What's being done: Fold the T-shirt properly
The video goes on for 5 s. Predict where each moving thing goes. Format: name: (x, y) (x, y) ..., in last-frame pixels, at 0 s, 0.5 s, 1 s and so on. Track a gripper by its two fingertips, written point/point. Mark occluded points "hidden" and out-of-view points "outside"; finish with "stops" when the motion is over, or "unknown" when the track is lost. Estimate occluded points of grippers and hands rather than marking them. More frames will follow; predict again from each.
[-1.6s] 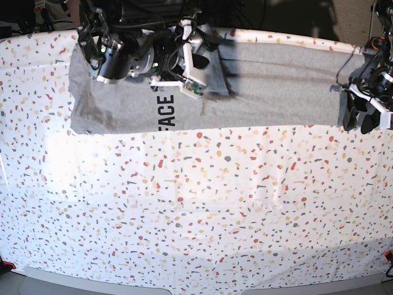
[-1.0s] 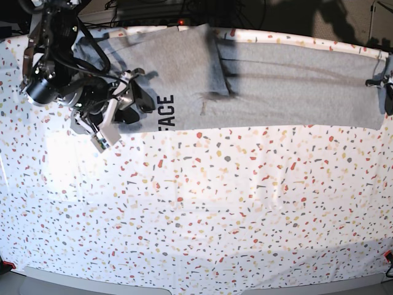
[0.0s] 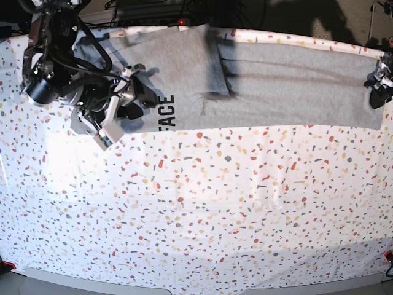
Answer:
grey T-shirt with black lettering: (220, 85) (233, 85) (245, 86) (261, 88) (248, 87) (232, 87) (228, 86) stops
robot's left gripper: (372, 97)/(365, 100) (367, 95)/(366, 95) (384, 103)/(383, 104) outside (372, 115)/(370, 115) (290, 111)/(288, 111) (272, 120)/(263, 119) (288, 132)/(272, 125) (268, 64)/(256, 53) (325, 122)/(310, 115) (330, 128)/(314, 122)
robot's right gripper: (156, 110)/(144, 122) (157, 111)/(144, 123) (154, 137)/(141, 148) (162, 153)/(149, 162) (170, 154)/(157, 163) (170, 154)/(157, 164) (170, 154)/(157, 164) (170, 154)/(157, 164) (170, 154)/(157, 164) (145, 115)/(134, 124) (114, 91)/(103, 98)

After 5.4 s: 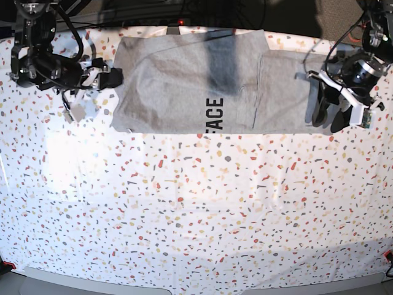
grey T-shirt with black lettering: (227, 86) (228, 86) (211, 89) (191, 93) (220, 95) (247, 95) (249, 96) (247, 94) (247, 93) (247, 93) (247, 104)
robot's left gripper: (330, 129)/(314, 123) (330, 129)/(314, 123) (333, 127)/(317, 121) (333, 112)/(318, 107) (300, 90)/(287, 84) (293, 88)/(280, 82) (297, 92)/(284, 86) (359, 113)/(346, 110) (317, 93)/(317, 93) (273, 61)/(273, 61) (284, 82)/(284, 82)
robot's right gripper: (124, 86)/(113, 92) (160, 83)/(151, 91) (144, 92)/(143, 93) (103, 116)/(102, 116) (198, 125)/(197, 127) (296, 115)/(295, 117) (315, 101)/(305, 117) (321, 115)/(311, 132) (238, 143)/(237, 144) (216, 132)/(215, 133) (210, 117)/(210, 118)

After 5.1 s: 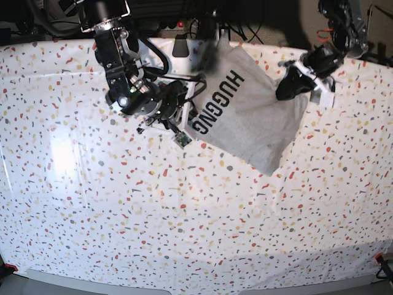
grey T-shirt with black lettering: (247, 107) (236, 143) (237, 143) (240, 140) stops
robot's left gripper: (285, 97)/(285, 97) (278, 154)/(278, 154) (271, 166)/(271, 166) (270, 190)/(270, 190) (287, 176)/(287, 176) (312, 146)/(312, 146) (320, 90)/(320, 90) (316, 35)/(316, 35) outside outside outside
robot's right gripper: (211, 113)/(210, 113) (213, 114)/(212, 114) (226, 113)/(225, 113) (244, 103)/(243, 104) (215, 130)/(214, 130) (173, 123)/(172, 124) (135, 89)/(134, 89) (130, 19)/(129, 19) outside outside outside

